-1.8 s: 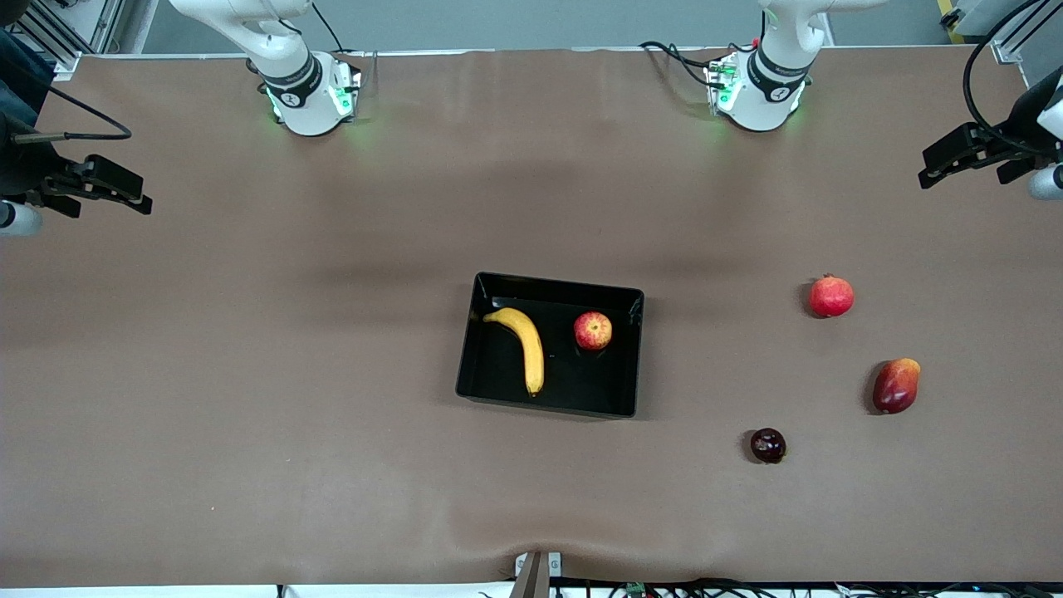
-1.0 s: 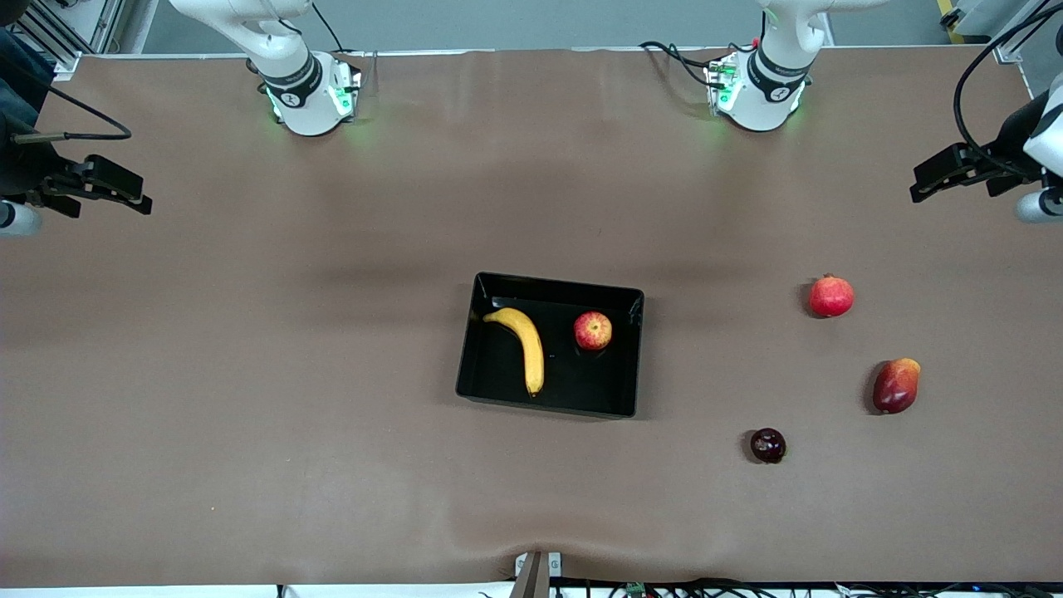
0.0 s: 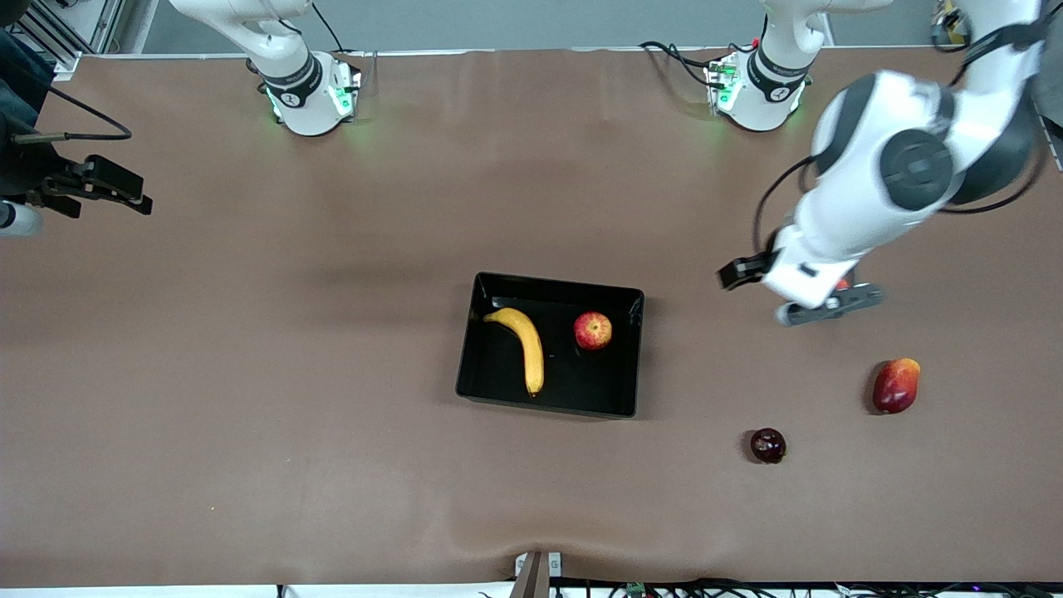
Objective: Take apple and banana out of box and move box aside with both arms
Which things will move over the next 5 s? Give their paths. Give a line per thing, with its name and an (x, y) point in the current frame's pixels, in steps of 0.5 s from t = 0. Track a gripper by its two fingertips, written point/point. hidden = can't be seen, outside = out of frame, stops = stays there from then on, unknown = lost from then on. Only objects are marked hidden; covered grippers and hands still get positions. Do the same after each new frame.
red-yellow apple: (593, 331) (593, 331) (593, 331) (593, 331) hidden (593, 331) (594, 332) hidden (704, 375) (765, 378) (802, 372)
robot's left gripper: (728, 285)/(781, 271) (655, 320)/(704, 304) (604, 335)/(651, 323) (579, 336)/(625, 327) (567, 334)/(611, 327) (569, 336)/(613, 329) (573, 336)/(606, 331) (581, 353)/(617, 347) (667, 375)/(708, 368) (760, 388)/(802, 380) (810, 373)/(850, 366)
robot's right gripper: (81, 211)/(147, 208) (81, 211)/(147, 208) (81, 211)/(147, 208) (81, 211)/(147, 208) (81, 211)/(148, 208) (79, 210)/(146, 207) (77, 210)/(143, 207) (77, 209)/(144, 207) (85, 211)/(152, 208) (104, 219)/(170, 214) (118, 226)/(183, 220)

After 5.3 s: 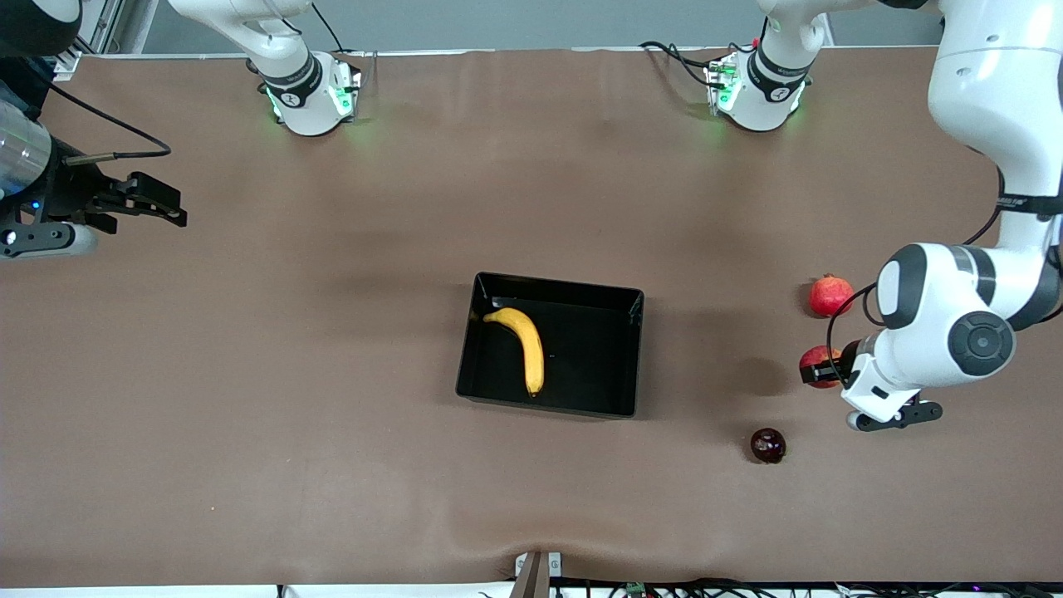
red-yellow apple: (821, 367) (823, 375) (825, 383) (827, 390) (827, 390) hidden (827, 390) stops
robot's left gripper: (810, 375)/(846, 368) (824, 384)/(858, 376) (815, 393)/(848, 386) (813, 398)/(854, 388) (825, 401)/(873, 390) (729, 382)/(775, 363) (600, 363)/(643, 339) (544, 358)/(585, 338) (530, 356)/(573, 345) (516, 347)/(559, 340) (517, 346)/(557, 340)

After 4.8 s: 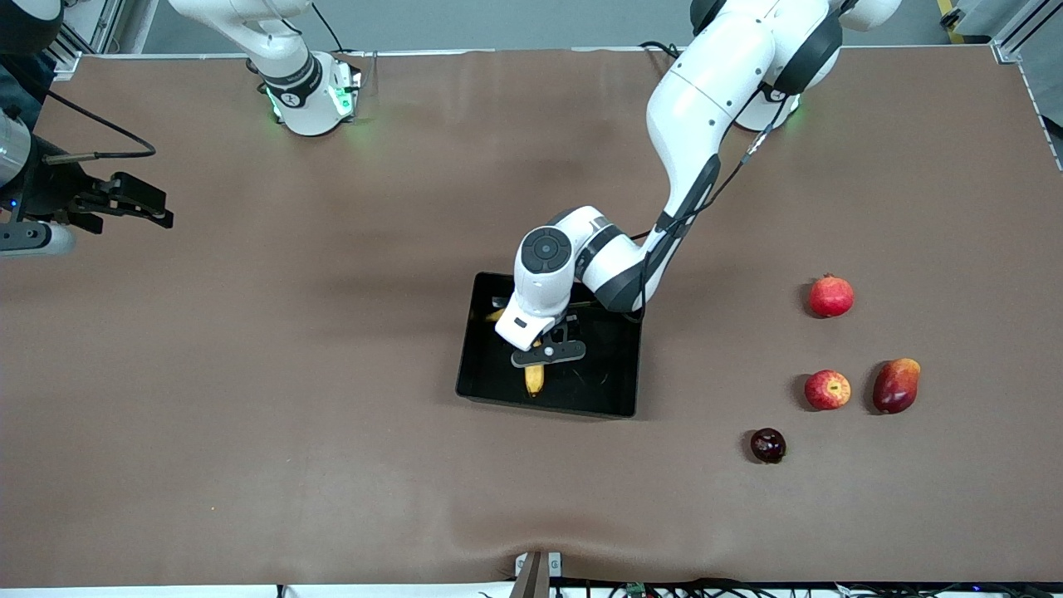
yellow banana: (523, 346) (526, 346) (529, 347) (533, 347) (580, 357) (710, 358) (839, 332) (917, 314) (916, 321) (892, 328) (878, 329)
robot's left gripper: (516, 346)/(559, 340) (526, 345)/(547, 342) (528, 348)/(546, 345) (531, 349)/(551, 346) (569, 363)/(591, 358) (699, 365)/(723, 361) (828, 340)/(851, 339) (926, 313)/(948, 316) (905, 325)/(924, 331) (888, 333)/(906, 342) (874, 333)/(891, 343)
robot's right gripper: (103, 226)/(169, 221) (103, 226)/(169, 221) (103, 226)/(169, 221) (103, 226)/(169, 221) (103, 226)/(169, 221) (138, 250)/(199, 241) (243, 294)/(298, 281) (340, 321)/(391, 313) (408, 336)/(457, 334) (450, 344)/(493, 344) (470, 345)/(481, 345)

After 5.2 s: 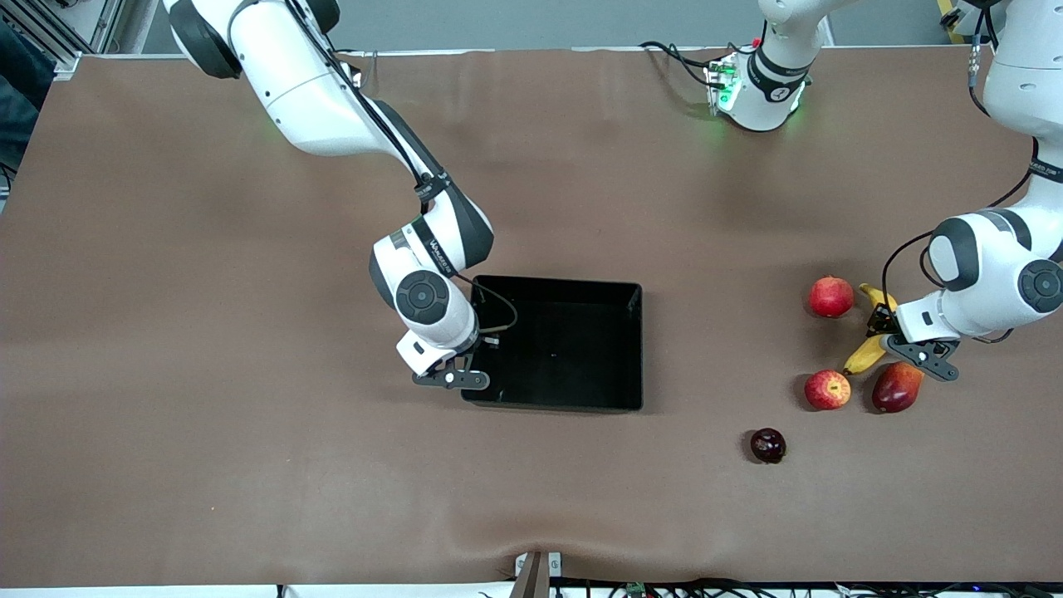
black rectangular box: (555, 342) (508, 354) (402, 348) (295, 343) (234, 353) (232, 362) stops
robot's left gripper: (871, 333)/(888, 343) (873, 335)/(911, 355) (929, 348)/(982, 373) (956, 349)/(1021, 363) (930, 319)/(997, 319) (918, 268)/(988, 262) (934, 216)/(1007, 208) (928, 217)/(1000, 209) (922, 211)/(993, 203) stops
robot's right gripper: (473, 348)/(475, 348) (418, 356)/(419, 356) (262, 349)/(264, 349) (182, 348)/(184, 348) (158, 366)/(160, 366) (159, 368)/(161, 368) (132, 377)/(159, 376) (103, 368)/(159, 358) (100, 298)/(162, 290) (62, 217)/(129, 214) (39, 188)/(108, 189)

